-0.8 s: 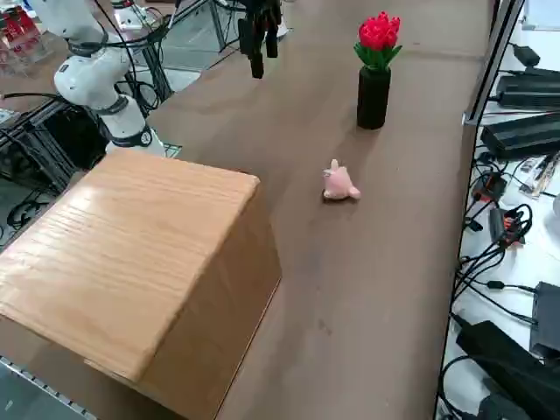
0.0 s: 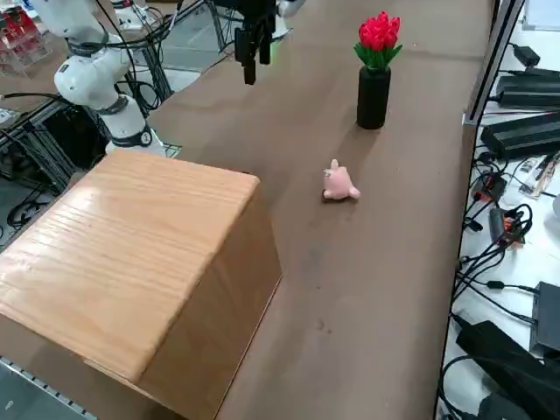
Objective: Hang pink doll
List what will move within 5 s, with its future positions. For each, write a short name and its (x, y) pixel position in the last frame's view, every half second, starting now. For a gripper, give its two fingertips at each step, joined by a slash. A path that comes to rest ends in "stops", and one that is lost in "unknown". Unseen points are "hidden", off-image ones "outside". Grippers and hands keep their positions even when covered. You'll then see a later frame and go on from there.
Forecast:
pink plush doll: (339, 183) (339, 183) (339, 183) (339, 183) (339, 183) (339, 183) (339, 183) (339, 182) (339, 182) (326, 167) (311, 164)
gripper: (250, 84)/(265, 64) (231, 88)/(253, 73) (266, 98)/(295, 91) (304, 127)/(337, 129) (328, 153)/(357, 160) (329, 160)/(358, 166) (328, 169)/(355, 174) (333, 176)/(349, 179) (340, 177)/(343, 178) (329, 171)/(331, 171) (309, 152)/(311, 153)

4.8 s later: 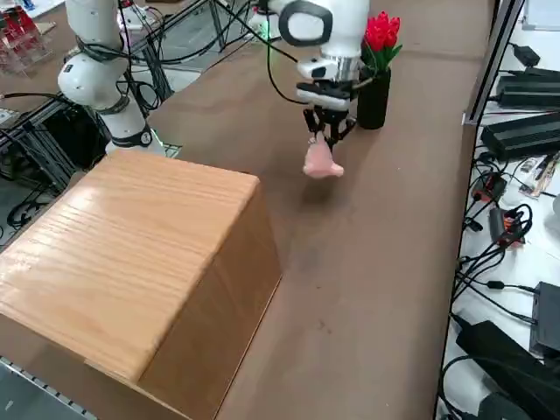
pink plush doll: (320, 160) (302, 168) (283, 175) (269, 182) (267, 187) (267, 192) (268, 195) stops
gripper: (323, 155)/(325, 156) (296, 158)/(298, 159) (274, 169)/(276, 169) (272, 175)/(274, 175) (268, 180)/(270, 180) (269, 187)/(272, 187) (269, 189)/(273, 190) (255, 184)/(288, 189) (258, 136)/(298, 134) (259, 98)/(293, 81) (278, 81)/(297, 58)

